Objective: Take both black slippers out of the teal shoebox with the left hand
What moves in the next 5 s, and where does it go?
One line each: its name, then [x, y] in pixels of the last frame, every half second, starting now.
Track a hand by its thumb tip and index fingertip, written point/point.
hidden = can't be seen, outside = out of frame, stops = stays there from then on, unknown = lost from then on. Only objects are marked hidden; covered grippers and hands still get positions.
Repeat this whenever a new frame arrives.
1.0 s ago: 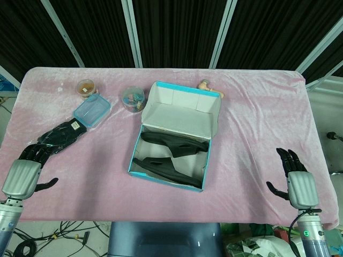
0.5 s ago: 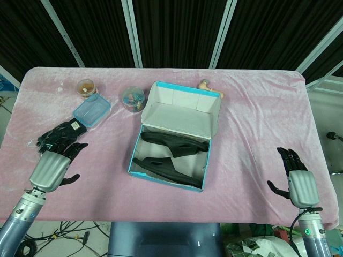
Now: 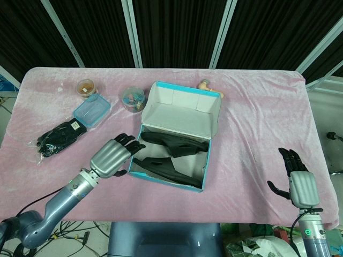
black slipper: [167, 171] [167, 171] [167, 172] [174, 170] [181, 167] [180, 160] [183, 155] [141, 143] [102, 137] [106, 145] [107, 145]
left robot hand: [126, 171]/[145, 146] [156, 177]/[176, 157] [167, 176]/[184, 159] [176, 176]/[188, 162] [179, 172]/[192, 158] [174, 170]/[188, 154] [174, 168]/[189, 146] [130, 158]/[146, 135] [103, 146]/[111, 126] [109, 145]/[115, 114] [139, 158]/[151, 129]
right robot hand: [268, 182]/[279, 148] [272, 182]/[285, 149] [275, 183]/[290, 150] [279, 184]/[295, 152] [277, 183]/[293, 151] [276, 183]/[292, 151] [277, 183]/[292, 151] [275, 181]/[290, 149] [275, 180]/[289, 149] [278, 182]/[293, 150] [279, 182]/[296, 150]

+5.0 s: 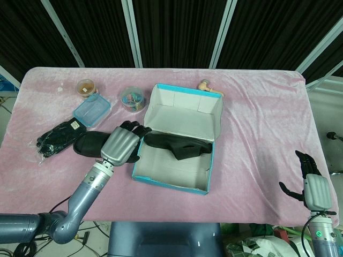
black slipper: [179, 146] [179, 146] [179, 146] [178, 150] [178, 152] [179, 153] [188, 160] [192, 157] [143, 156] [121, 164] [126, 163]
teal shoebox: [178, 139] [178, 139] [178, 139] [178, 139] [178, 139] [179, 138] [187, 141] stops
left robot hand: [139, 158]/[151, 129] [160, 158]/[175, 132] [171, 160]/[187, 135] [176, 165]/[192, 140] [179, 164]/[193, 144] [182, 161]/[195, 145] [186, 166]/[201, 147] [183, 165]/[200, 143] [131, 165]/[147, 139] [114, 171]/[124, 148] [102, 168]/[102, 141]
right robot hand: [279, 182]/[296, 150] [280, 183]/[297, 152] [281, 183]/[298, 152] [281, 183]/[299, 152] [283, 184]/[301, 153] [285, 184]/[304, 153] [283, 183]/[301, 151] [282, 181]/[299, 150] [277, 179]/[293, 147] [276, 180]/[291, 148] [279, 179]/[295, 147]

